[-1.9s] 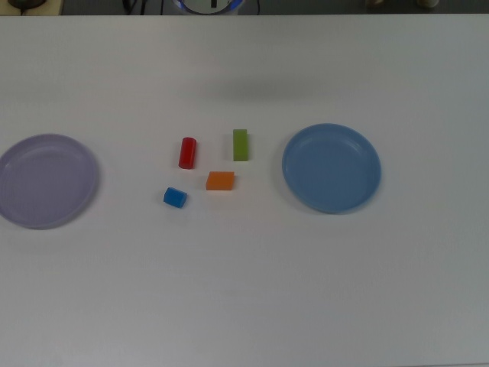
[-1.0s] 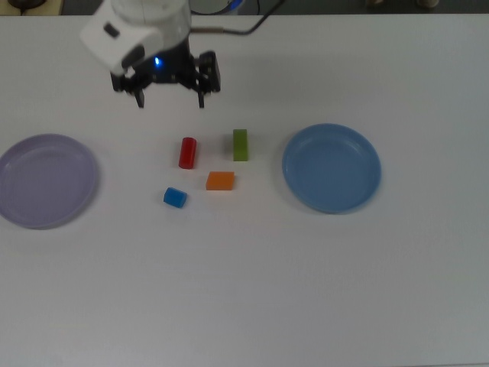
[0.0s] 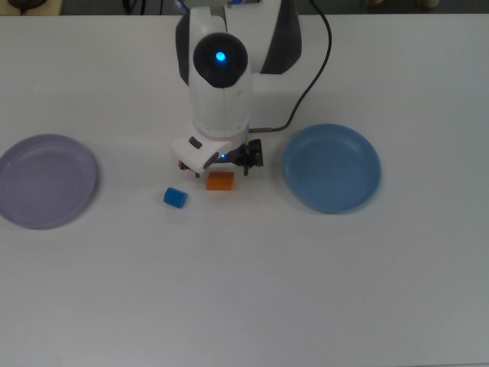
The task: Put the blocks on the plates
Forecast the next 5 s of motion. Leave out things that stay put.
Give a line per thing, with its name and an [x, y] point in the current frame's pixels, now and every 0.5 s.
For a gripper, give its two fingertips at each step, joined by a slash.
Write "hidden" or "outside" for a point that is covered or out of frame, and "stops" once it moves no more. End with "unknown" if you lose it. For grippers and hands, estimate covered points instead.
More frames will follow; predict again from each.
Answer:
orange block: [221, 181] [221, 181] [224, 171] [289, 168] [326, 174] [324, 186] stops
gripper: [200, 174]/[244, 172] [207, 180]/[241, 180] [211, 172]/[236, 173] [293, 153]/[319, 150] [317, 177]/[341, 173] [309, 178]/[345, 173] [276, 160]/[321, 159] [222, 157]/[267, 161] [204, 115]/[248, 118] [207, 112]/[250, 114] [216, 140]/[257, 140]

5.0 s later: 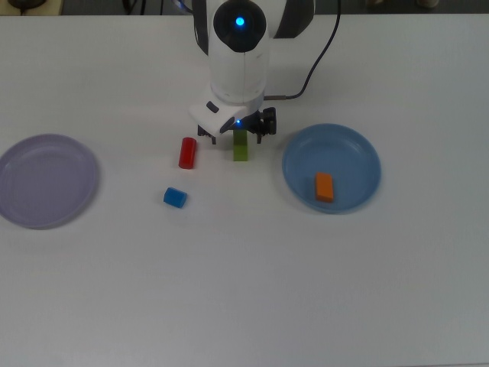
green block: [241, 145] [241, 145] [243, 146] [312, 130] [319, 148] [321, 156] stops
blue block: [175, 197] [175, 197] [175, 197] [175, 197] [175, 197] [175, 197] [175, 197] [175, 197] [175, 197] [171, 197] [131, 191]
gripper: [216, 141]/[257, 140] [229, 144]/[253, 143] [235, 146]/[250, 145] [302, 129]/[318, 128] [318, 152]/[333, 152] [314, 152]/[346, 153] [229, 166]/[276, 173] [163, 173]/[209, 182] [148, 180]/[189, 193] [160, 196]/[182, 205] [127, 196]/[145, 201]

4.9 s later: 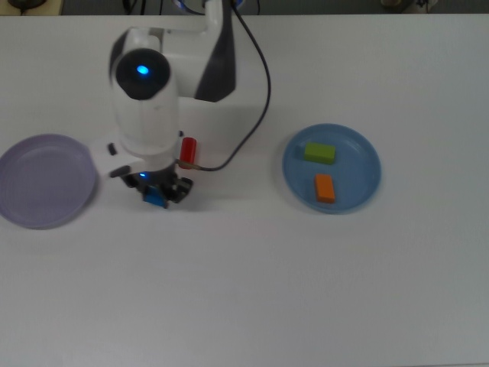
blue block: [155, 196] [45, 171] [35, 175] [32, 180] [36, 183] stops
red cylinder block: [188, 153] [188, 153] [188, 153] [188, 153] [188, 153] [188, 153] [188, 153] [183, 155] [132, 156] [64, 158] [64, 164]
gripper: [148, 198]/[166, 204] [39, 175]/[60, 177] [17, 174]/[38, 174] [18, 181]/[44, 182] [30, 171]/[78, 171] [116, 136]/[163, 134] [173, 142]/[211, 145] [178, 159]/[196, 160] [136, 165]/[152, 167] [48, 161]/[66, 160] [53, 168]/[71, 167]

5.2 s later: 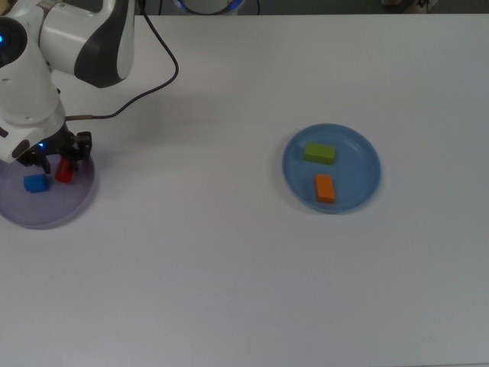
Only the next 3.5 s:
gripper: [50, 169]/[74, 167] [47, 169]/[98, 172] [133, 86]/[190, 95] [135, 39]/[194, 48] [128, 39]/[187, 48] [162, 42]/[221, 46] [182, 39]/[242, 41] [178, 39]/[239, 41]

